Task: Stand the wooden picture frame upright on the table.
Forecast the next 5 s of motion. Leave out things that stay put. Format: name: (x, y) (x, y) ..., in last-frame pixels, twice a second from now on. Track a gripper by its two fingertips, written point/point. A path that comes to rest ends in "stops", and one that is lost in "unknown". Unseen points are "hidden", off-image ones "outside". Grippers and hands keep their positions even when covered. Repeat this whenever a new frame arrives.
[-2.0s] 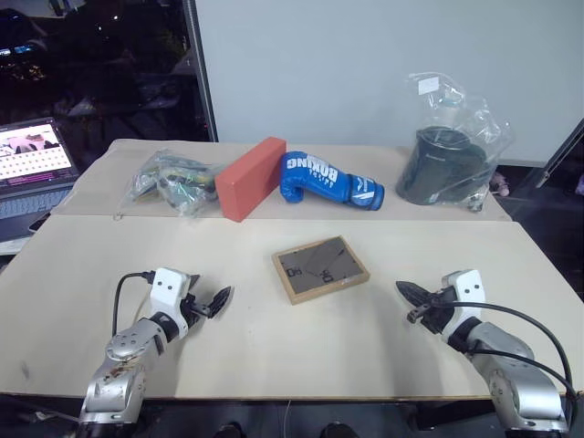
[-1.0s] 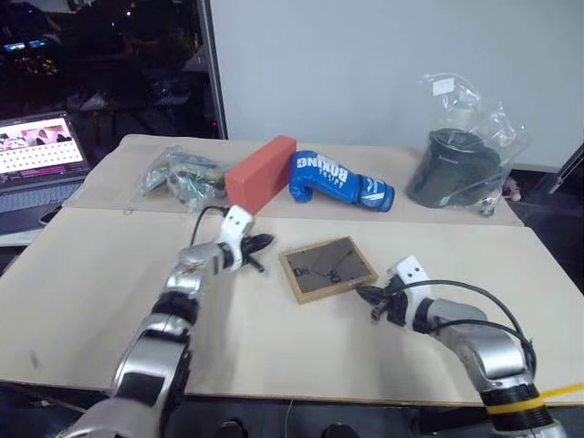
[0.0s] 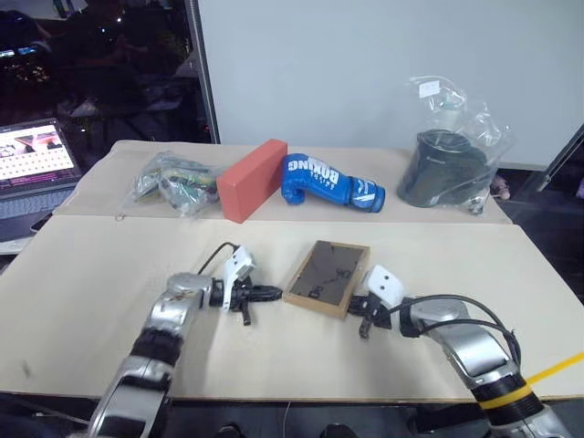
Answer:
wooden picture frame: (327, 278) (338, 284) (323, 283) (324, 283) (328, 284) (318, 306) (312, 313) (315, 314) (316, 307) (307, 286) (298, 264)
left gripper: (284, 295)/(283, 291) (274, 250)/(272, 247) (313, 281)/(311, 277) (294, 261)/(293, 259) (303, 272)/(301, 268) (292, 302)/(290, 297) (253, 291)/(251, 288) (259, 303)/(256, 302) (279, 311)/(268, 320) (284, 301)/(275, 307) (289, 290)/(283, 294)
right gripper: (339, 304)/(341, 300) (382, 273)/(384, 270) (360, 274)/(362, 271) (356, 279)/(358, 276) (359, 282)/(360, 278) (341, 295)/(343, 292) (348, 311)/(349, 308) (355, 315)/(357, 312) (359, 309)/(362, 306) (366, 285)/(370, 280) (372, 261)/(379, 255)

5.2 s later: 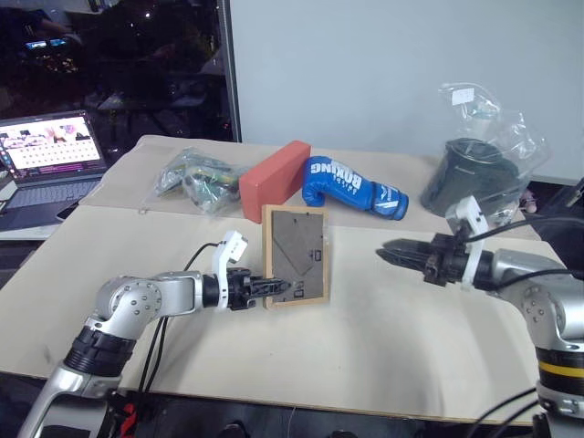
wooden picture frame: (295, 255) (311, 254) (306, 247) (293, 247) (292, 251) (292, 253) (291, 257) (309, 232) (324, 223) (329, 237) (326, 246)
left gripper: (291, 286)/(286, 289) (300, 284)/(295, 288) (293, 276)/(287, 282) (278, 274)/(272, 282) (276, 274)/(270, 282) (277, 277)/(271, 285) (275, 283)/(268, 290) (245, 262)/(241, 251) (231, 255)/(226, 231) (241, 266)/(231, 240) (249, 273)/(239, 245)
right gripper: (375, 252)/(382, 245) (314, 269)/(323, 241) (322, 291)/(330, 253) (359, 279)/(358, 258) (353, 200)/(338, 237) (324, 205)/(318, 230) (316, 214)/(315, 232) (320, 237)/(323, 236) (325, 257)/(332, 247) (328, 272)/(336, 266) (324, 283)/(332, 278)

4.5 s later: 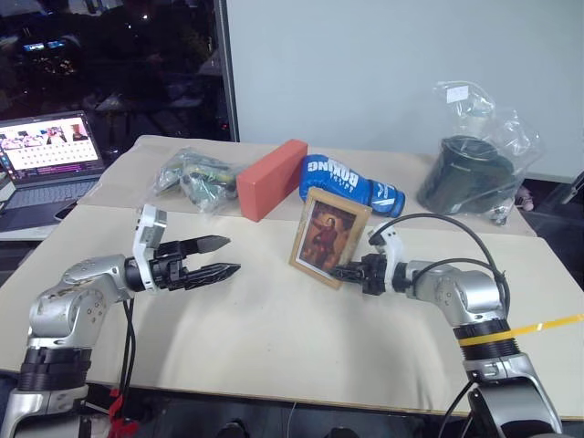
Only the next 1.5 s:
wooden picture frame: (329, 237) (326, 246) (324, 250) (322, 250)
left gripper: (241, 266)/(231, 240) (249, 273)/(239, 245) (246, 277)/(231, 253) (235, 280)/(214, 262)
right gripper: (328, 272)/(336, 266) (324, 283)/(332, 278) (351, 289)/(366, 279) (399, 292)/(424, 274)

